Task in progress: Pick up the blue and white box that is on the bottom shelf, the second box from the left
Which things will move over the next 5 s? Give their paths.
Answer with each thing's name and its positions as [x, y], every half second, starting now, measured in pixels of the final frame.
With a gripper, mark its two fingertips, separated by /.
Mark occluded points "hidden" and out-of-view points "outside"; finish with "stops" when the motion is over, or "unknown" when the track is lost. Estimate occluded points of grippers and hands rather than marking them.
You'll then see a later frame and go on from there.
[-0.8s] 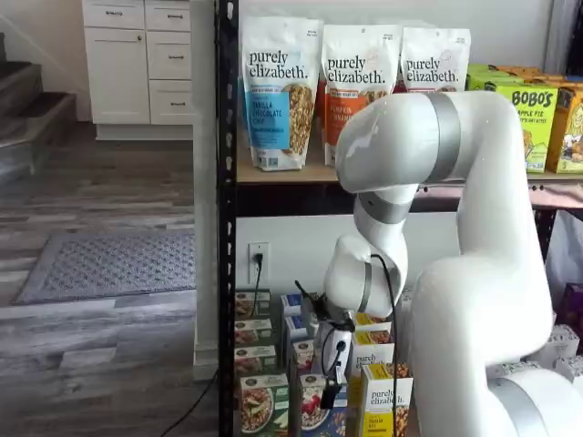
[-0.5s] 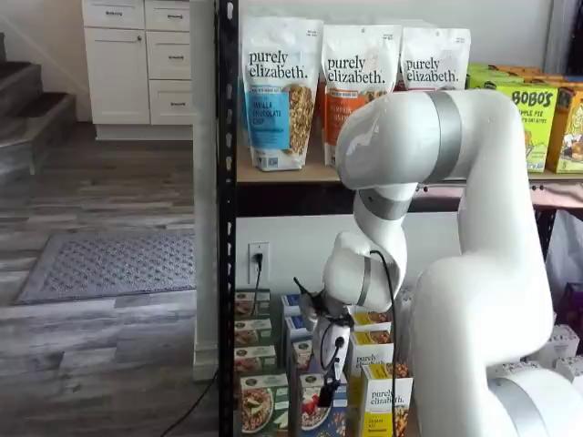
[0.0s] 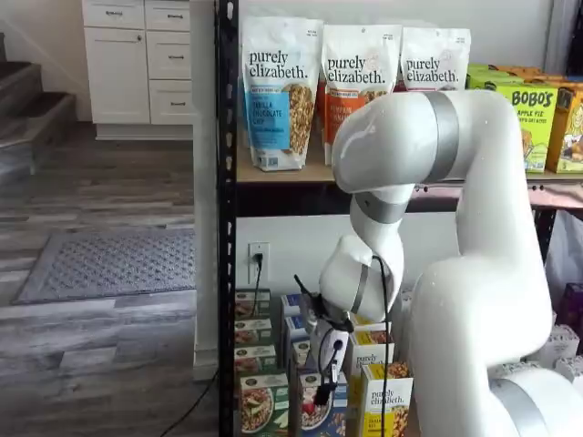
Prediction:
robot gripper: [319, 405]/[325, 394] [319, 405]/[325, 394] [320, 404]/[326, 394] [323, 401]/[328, 391] [323, 401]/[329, 392] [324, 402]/[329, 393] [324, 403]/[329, 393] [324, 405]/[329, 395] [322, 411]/[327, 400] [321, 416]/[325, 404] [318, 417]/[324, 405]

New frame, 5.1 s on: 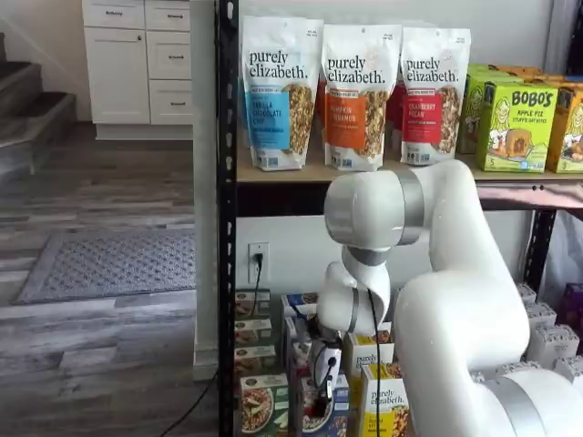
blue and white cereal box: [323, 409] [323, 409] [323, 409] [325, 411] [326, 417] [327, 423] [330, 426] [338, 425] [346, 422] [348, 414] [348, 403]
robot gripper: [318, 417]/[323, 405] [319, 415]/[323, 406] [318, 413]/[322, 407] [321, 416]/[325, 410] [321, 424]/[325, 416] [320, 432]/[325, 424] [323, 435]/[328, 429] [331, 435]/[335, 431] [340, 435]/[343, 428] [342, 424]/[345, 417] [342, 409]/[346, 401]

